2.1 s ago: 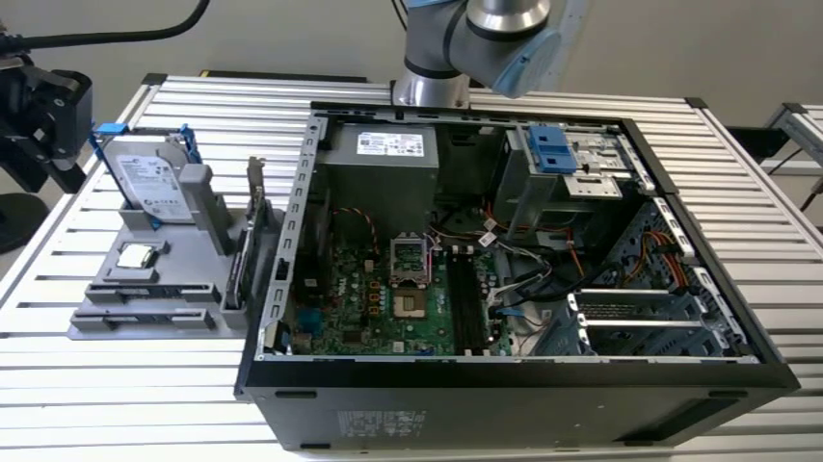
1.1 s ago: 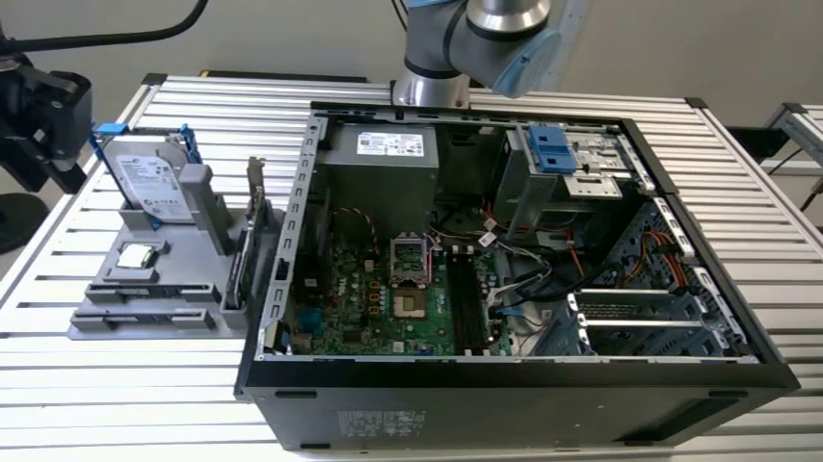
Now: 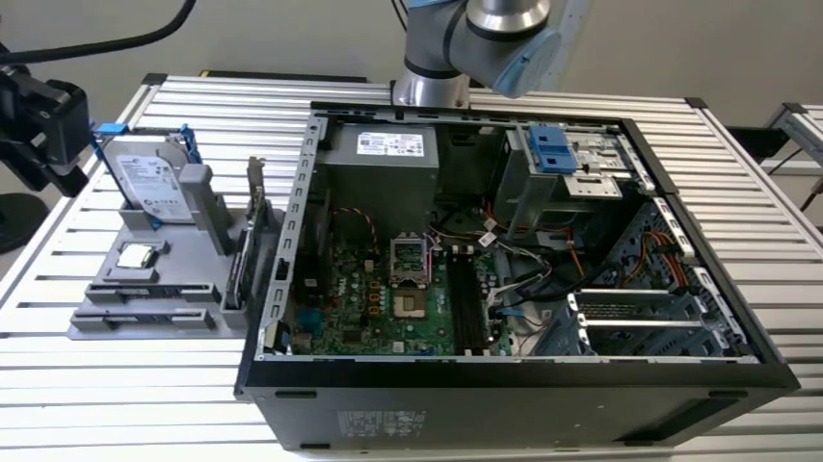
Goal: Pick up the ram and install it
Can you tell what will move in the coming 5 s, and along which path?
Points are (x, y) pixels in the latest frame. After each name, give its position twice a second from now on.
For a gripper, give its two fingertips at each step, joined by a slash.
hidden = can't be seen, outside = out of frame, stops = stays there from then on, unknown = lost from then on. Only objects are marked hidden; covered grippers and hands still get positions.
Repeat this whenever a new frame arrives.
gripper: (99, 185)/outside (97, 189)/(3, 164) (94, 192)/(7, 162) (92, 195)/(11, 160) (89, 198)/(16, 159) (85, 201)/(20, 157) (82, 204)/(25, 156) (77, 207)/(30, 155) (73, 210)/(35, 154) (68, 213)/(40, 153) (63, 216)/(45, 152)

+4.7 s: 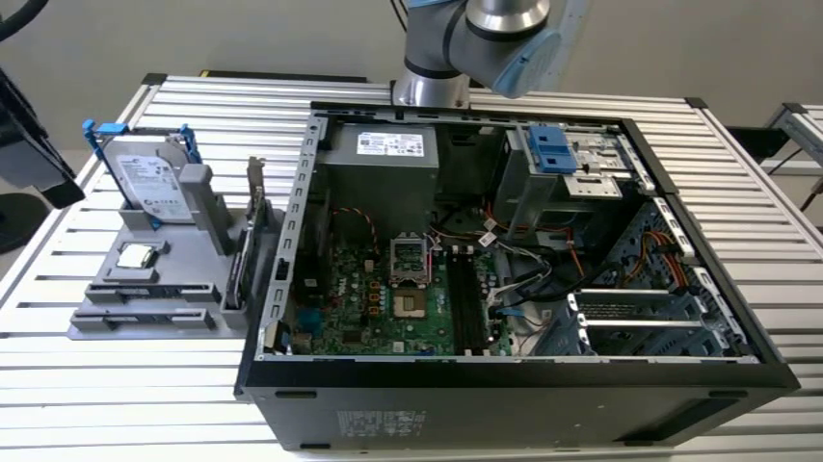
gripper: (66, 214)/(42, 152) (61, 217)/(47, 152) (55, 220)/(52, 151) (50, 222)/(57, 151) (43, 224)/(61, 151) (37, 226)/(66, 151) (30, 228)/(71, 152) (24, 229)/(75, 152) (18, 230)/(79, 153) (12, 230)/(82, 154) (8, 230)/(85, 155)

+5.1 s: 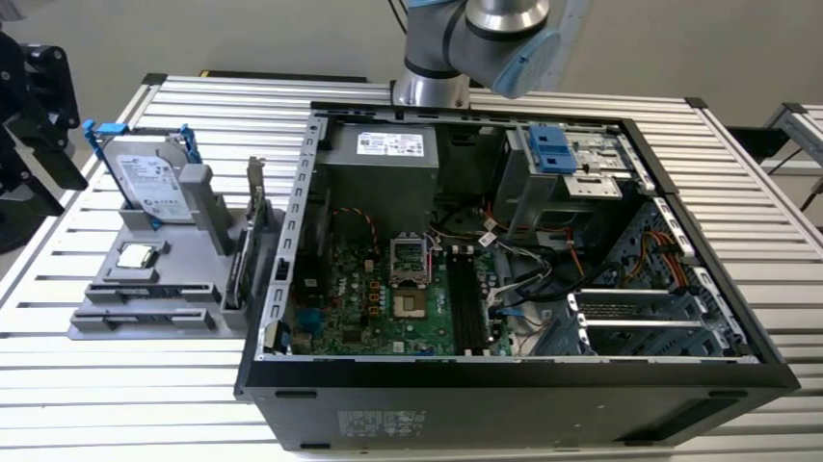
gripper: (8, 230)/(85, 155) (9, 231)/(85, 155) (10, 231)/(85, 156) (10, 233)/(85, 158) (6, 236)/(81, 161) (7, 240)/(81, 165) (12, 245)/(83, 170) (18, 249)/(85, 174) (23, 252)/(87, 177) (27, 256)/(88, 180) (31, 259)/(90, 183)

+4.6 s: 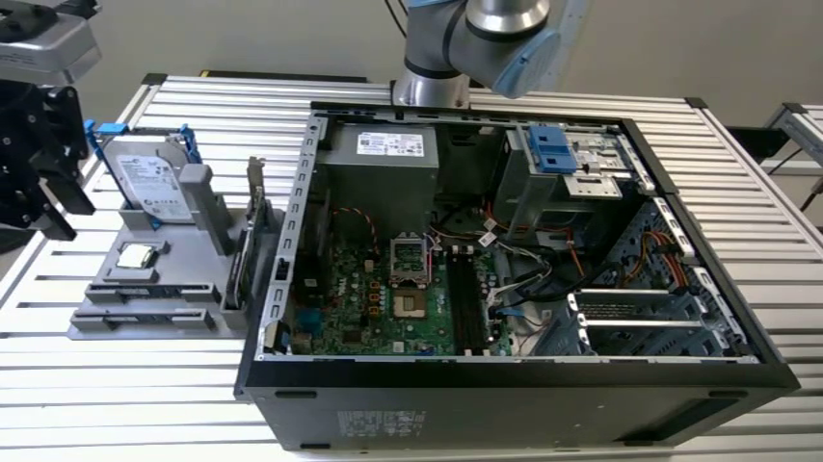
gripper: (28, 257)/(89, 181) (31, 259)/(90, 183) (32, 259)/(90, 184) (35, 262)/(93, 187) (38, 265)/(95, 190) (39, 266)/(95, 191) (42, 269)/(97, 194) (44, 272)/(99, 197) (46, 274)/(101, 200) stops

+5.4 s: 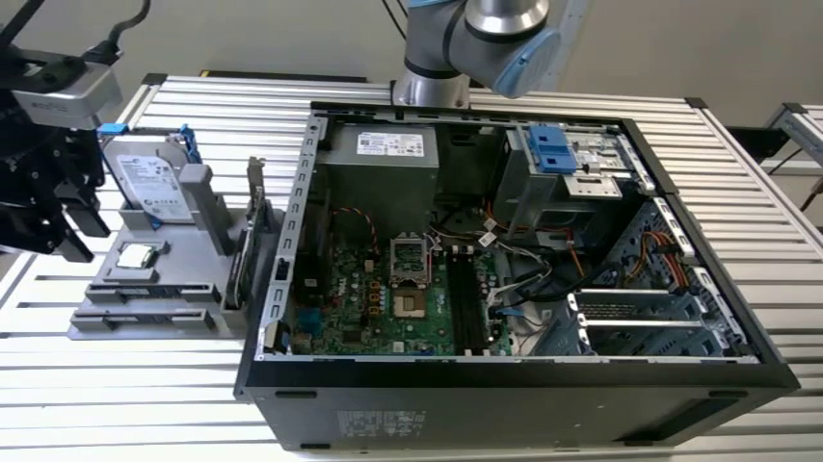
gripper: (51, 280)/(104, 206) (52, 282)/(105, 208) (53, 284)/(106, 211) (54, 286)/(107, 213) (55, 288)/(108, 215) (57, 290)/(109, 218) (58, 292)/(110, 220) (60, 294)/(111, 221) stops

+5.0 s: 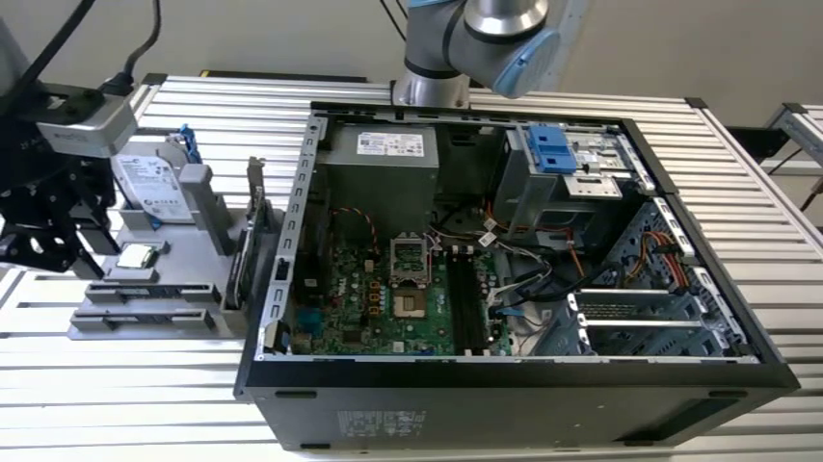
gripper: (63, 297)/(114, 225) (65, 299)/(115, 227) (66, 301)/(116, 229) (68, 303)/(117, 231) (70, 304)/(119, 233) (71, 306)/(120, 235) (73, 308)/(121, 237) (74, 310)/(122, 239) (76, 312)/(123, 241) stops

